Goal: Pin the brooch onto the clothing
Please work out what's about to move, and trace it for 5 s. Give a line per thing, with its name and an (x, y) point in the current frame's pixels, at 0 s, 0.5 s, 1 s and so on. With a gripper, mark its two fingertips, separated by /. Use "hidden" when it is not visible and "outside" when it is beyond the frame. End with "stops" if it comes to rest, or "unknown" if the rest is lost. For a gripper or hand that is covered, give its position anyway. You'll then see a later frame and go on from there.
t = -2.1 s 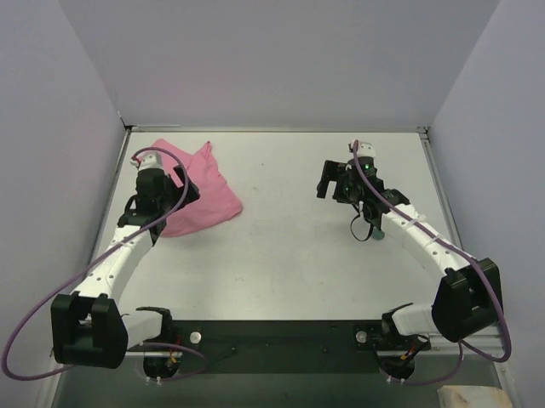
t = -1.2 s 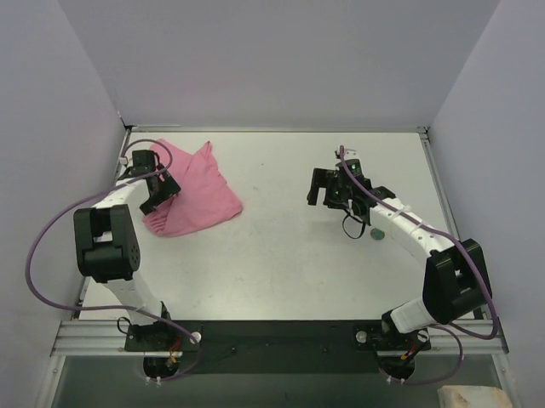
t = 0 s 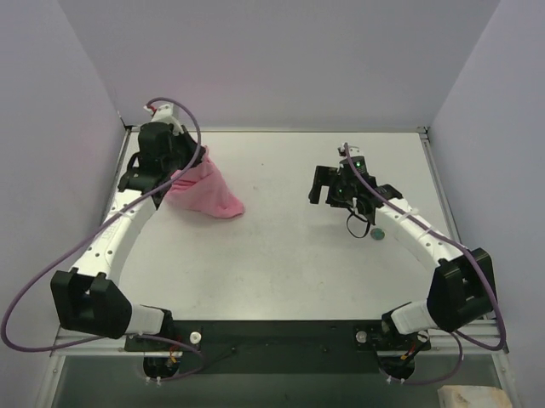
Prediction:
pink t-shirt: (201, 189) (253, 177) (250, 198) (233, 221) (226, 232) (221, 237) stops
robot's left gripper: (202, 149)/(203, 149) (254, 101)/(254, 101) (245, 104)/(245, 104) (195, 183)/(195, 183) (151, 213)/(151, 212) (135, 225)/(159, 208) (168, 206)/(194, 199) (210, 213)/(234, 214) (220, 216)/(242, 219) (222, 217)/(242, 220) (213, 203)/(234, 207)
robot's right gripper: (310, 196)/(339, 199) (318, 187)/(348, 191) (326, 180)/(357, 184) (307, 199)/(337, 201) (270, 233)/(297, 226) (253, 245)/(279, 235) (250, 222)/(276, 215) (258, 202)/(285, 202) (247, 196)/(273, 201) (244, 194)/(265, 202) (241, 198)/(259, 207)

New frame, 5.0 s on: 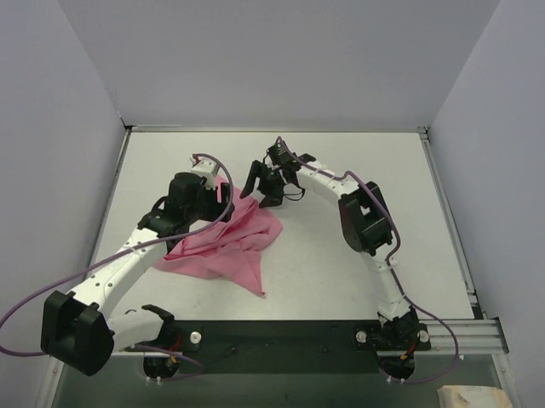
pink t-shirt: (221, 237) (224, 236) (226, 234) (243, 227) (262, 219) (264, 221) (264, 221) (264, 221) (263, 221) (261, 218) (260, 205)
robot's left gripper: (212, 203)/(234, 207) (209, 203)/(231, 206) (205, 202)/(228, 205) (200, 202)/(224, 204) (204, 205)/(228, 207) (220, 196)/(242, 199) (240, 184)/(259, 188) (242, 194)/(257, 198) (243, 192)/(243, 192) (230, 164)/(230, 164) (194, 119)/(195, 119)
robot's right gripper: (241, 198)/(259, 207) (249, 208)/(251, 209) (255, 199)/(256, 200) (279, 162)/(281, 163) (301, 174)/(303, 175) (310, 202)/(311, 203) (312, 200)/(314, 201) (312, 201)/(313, 201) (312, 201)/(313, 201) (314, 177)/(315, 177) (344, 133)/(345, 134)

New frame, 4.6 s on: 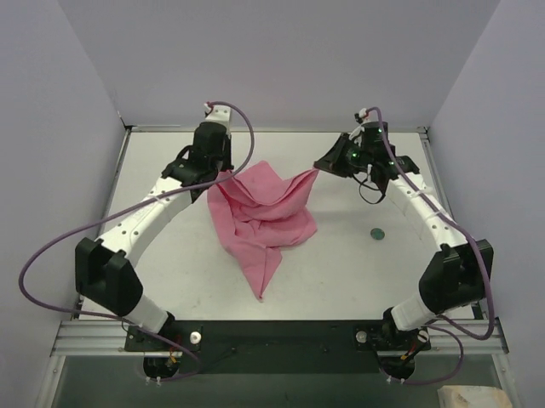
pink t-shirt: (261, 216) (260, 201) (256, 200) (251, 218) (257, 239) (255, 198) (252, 119) (262, 102) (258, 153) (254, 192) (266, 207)
robot's left gripper: (224, 154)/(224, 154) (177, 112)/(178, 112) (130, 107)/(131, 107) (82, 112)/(82, 112) (145, 91)/(145, 91) (172, 87)/(173, 87) (147, 14)/(147, 14) (143, 57)/(143, 57) (138, 69)/(139, 69) (109, 75)/(109, 75) (160, 71)/(160, 71)
robot's right gripper: (317, 164)/(318, 165) (359, 128)/(361, 128) (389, 137)/(391, 137) (427, 155)/(428, 153) (380, 112)/(382, 112) (335, 76)/(336, 77) (357, 34)/(358, 35) (375, 49)/(376, 50) (405, 91)/(407, 91) (426, 104)/(427, 103) (388, 82)/(389, 82)

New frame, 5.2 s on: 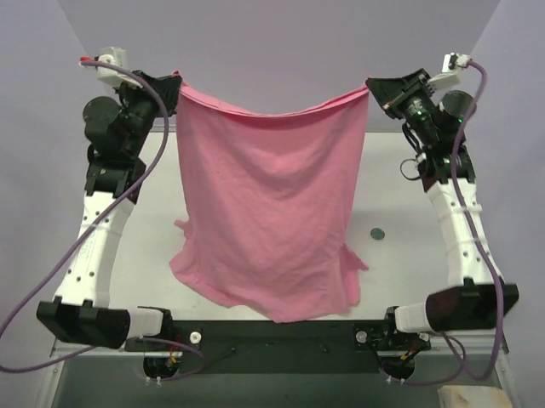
pink t-shirt: (268, 207) (254, 107) (275, 71) (276, 116) (277, 162) (278, 182) (278, 192) (280, 203) (281, 214) (281, 220) (281, 220)
robot's left gripper: (177, 75)/(177, 75) (173, 5)/(173, 5) (163, 20)/(163, 20) (192, 172)/(192, 172) (196, 203)/(196, 203) (194, 222)/(194, 222) (199, 245)/(199, 245) (207, 262)/(207, 262) (208, 284)/(208, 284) (193, 294)/(213, 284) (205, 256)/(227, 248)
robot's right gripper: (370, 79)/(371, 80) (364, 26)/(365, 27) (388, 10)/(389, 11) (353, 174)/(354, 175) (353, 210)/(355, 212) (356, 231)/(358, 232) (359, 249)/(361, 250) (361, 267)/(363, 268) (360, 285)/(362, 287) (351, 288)/(373, 302) (347, 264)/(368, 277)

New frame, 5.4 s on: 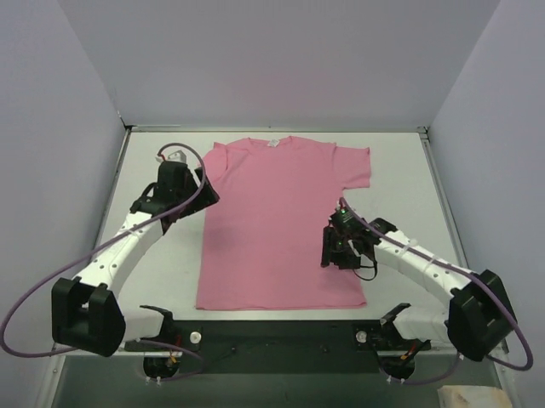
pink t-shirt: (281, 220) (280, 220) (279, 220) (279, 220) (279, 220) (279, 220) (278, 220) (276, 221) (272, 224) stops
robot's left gripper: (197, 206)/(218, 197) (194, 172)/(214, 163) (189, 158)/(208, 152) (193, 168)/(209, 162) (195, 169)/(204, 164) (202, 166)/(202, 166) (191, 166)/(191, 166) (176, 177)/(176, 177) (169, 192)/(169, 192) (162, 207)/(172, 195) (162, 192)/(176, 179)
robot's right gripper: (323, 265)/(339, 267) (310, 276)/(312, 275) (308, 278)/(310, 277) (308, 278)/(310, 277) (308, 278)/(310, 277) (308, 278)/(310, 277) (308, 278)/(311, 277) (308, 278)/(310, 277) (308, 278)/(310, 277) (309, 278)/(311, 277) (312, 240)/(314, 240)

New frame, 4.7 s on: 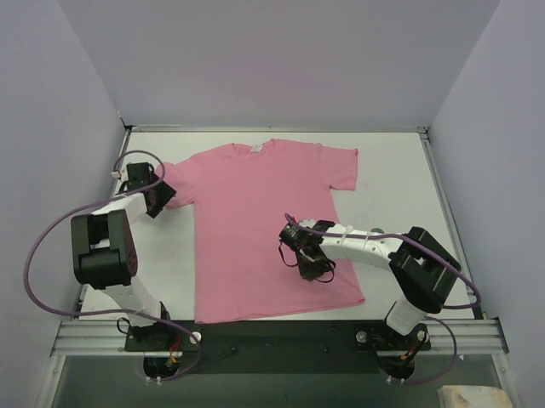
robot's left gripper: (161, 208)/(173, 194) (179, 186)/(194, 176) (223, 195)/(240, 190) (222, 193)/(239, 188) (221, 193)/(238, 187) (218, 196)/(235, 190) (217, 198)/(234, 192) (217, 197)/(235, 192) (241, 190)/(258, 188) (280, 197)/(297, 199) (316, 205)/(332, 208)
robot's right gripper: (310, 277)/(312, 277) (310, 219)/(312, 219) (318, 202)/(320, 203) (326, 206)/(327, 206) (330, 209)/(332, 210) (334, 213)/(335, 214) (335, 216)/(337, 217) (339, 217)/(341, 217) (343, 193)/(352, 198) (345, 207)/(372, 220) (369, 218)/(393, 237)

